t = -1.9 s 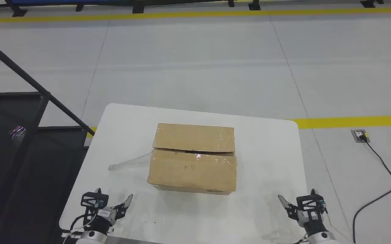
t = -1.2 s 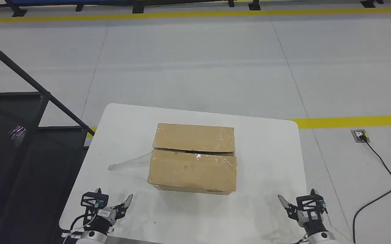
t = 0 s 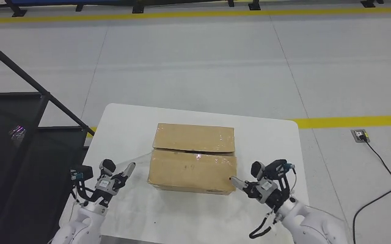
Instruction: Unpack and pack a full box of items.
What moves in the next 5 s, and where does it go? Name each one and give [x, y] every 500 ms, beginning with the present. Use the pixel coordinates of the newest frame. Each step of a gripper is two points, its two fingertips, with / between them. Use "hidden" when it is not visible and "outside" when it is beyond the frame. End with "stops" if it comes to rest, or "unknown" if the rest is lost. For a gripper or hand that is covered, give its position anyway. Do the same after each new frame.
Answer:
robot's left gripper: [108, 160]/[135, 163] [113, 159]/[138, 163] [114, 157]/[140, 162] [131, 172]/[154, 192] [136, 178]/[159, 200] [137, 177]/[160, 200] [135, 177]/[159, 199] [136, 179]/[160, 200] [136, 183]/[160, 203] [126, 178]/[152, 198] [110, 172]/[140, 182]
robot's right gripper: [229, 179]/[255, 164] [226, 164]/[237, 155] [242, 196]/[232, 171] [227, 241]/[226, 205] [229, 185]/[228, 177] [223, 173]/[222, 172] [216, 140]/[221, 150] [213, 109]/[230, 119] [206, 100]/[226, 112] [194, 108]/[206, 116] [172, 148]/[190, 151]

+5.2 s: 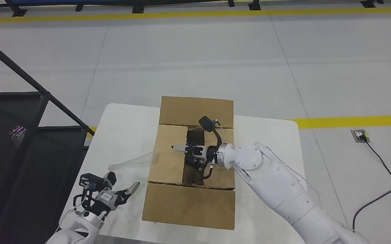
robot's left gripper: [111, 172]/[140, 183] [114, 174]/[143, 188] [128, 167]/[158, 186] [127, 157]/[160, 170] [97, 164]/[130, 169] [91, 168]/[124, 171] [75, 157]/[113, 163] [129, 146]/[166, 168] [176, 141]/[205, 161] [191, 147]/[213, 161] [201, 155]/[221, 158]
robot's right gripper: [172, 146]/[190, 152] [173, 138]/[185, 149] [165, 131]/[173, 142] [148, 138]/[159, 144] [157, 149]/[166, 147] [168, 181]/[175, 164] [181, 177]/[186, 160] [225, 173]/[227, 157] [247, 172]/[246, 158] [251, 162]/[250, 152] [263, 157]/[260, 151]

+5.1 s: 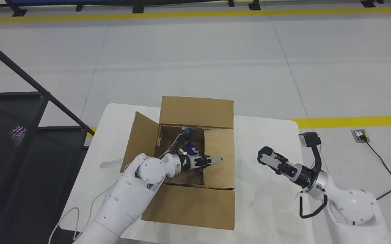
robot's left gripper: [203, 155]/[223, 158] [207, 151]/[223, 154] [219, 143]/[236, 151] [244, 148]/[268, 158] [250, 146]/[274, 156] [198, 123]/[217, 137] [106, 139]/[123, 151] stops
robot's right gripper: [263, 157]/[260, 151] [261, 156]/[259, 150] [282, 151]/[274, 144] [336, 159]/[317, 153] [334, 157]/[318, 150] [274, 136]/[286, 124] [199, 170]/[223, 143] [194, 177]/[218, 150] [195, 172]/[218, 149] [200, 172]/[218, 155] [203, 161]/[208, 157]

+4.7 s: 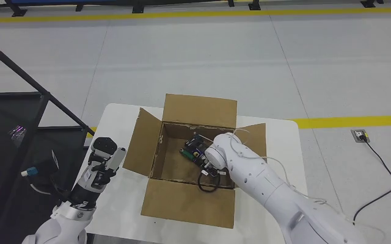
silver metal socket: hidden hidden hidden [282, 165] [277, 171] [274, 173] [275, 172] hidden hidden [275, 172] [275, 172]
robot's left gripper: [107, 138]/[123, 151] [107, 138]/[123, 151] [107, 138]/[123, 151] [107, 138]/[123, 151] [107, 138]/[123, 151] [107, 138]/[123, 151] [107, 138]/[123, 151] [106, 138]/[123, 151] [77, 134]/[89, 117] [81, 134]/[95, 116] [92, 134]/[108, 119]
robot's right gripper: [203, 167]/[212, 159] [201, 156]/[206, 152] [249, 150]/[257, 147] [279, 164]/[286, 163] [276, 171]/[282, 170] [268, 172]/[281, 171] [274, 157]/[309, 157] [222, 143]/[259, 118] [180, 158]/[203, 131] [179, 163]/[202, 142] [180, 161]/[201, 143]

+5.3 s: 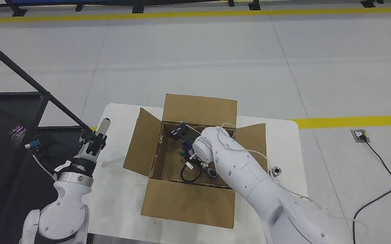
blue spray can: [193, 149] [193, 149] [193, 148] [190, 148] [186, 147] [188, 153] [238, 150] [254, 158] [296, 179] [288, 180] [288, 179]
robot's left gripper: [92, 134]/[108, 119] [107, 135]/[124, 124] [105, 138]/[116, 128] [107, 138]/[119, 128] [108, 136]/[119, 126] [113, 134]/[124, 125] [116, 134]/[126, 126] [115, 134]/[125, 126] stops
robot's right gripper: [180, 161]/[201, 143] [179, 158]/[204, 140] [189, 153]/[206, 143] [193, 155]/[202, 150] [185, 153]/[193, 146] [188, 158]/[196, 151] [233, 159]/[247, 154] [246, 153]/[261, 151] [289, 183]/[300, 188] [283, 181]/[292, 187] [278, 175]/[306, 191]

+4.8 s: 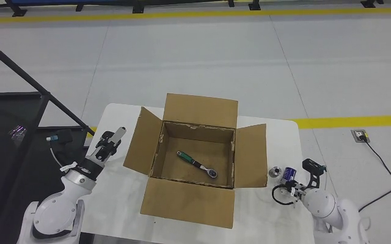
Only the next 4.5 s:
robot's left gripper: [114, 134]/[124, 128] [114, 134]/[124, 128] [98, 138]/[105, 130] [92, 145]/[98, 138] stops
robot's right gripper: [280, 178]/[298, 189] [284, 164]/[315, 183] [232, 150]/[272, 147] [175, 159]/[207, 141] [176, 164]/[204, 145] [182, 169]/[206, 148] [187, 168]/[198, 157] [190, 170]/[200, 160] [196, 168]/[199, 166] [193, 161]/[195, 159]

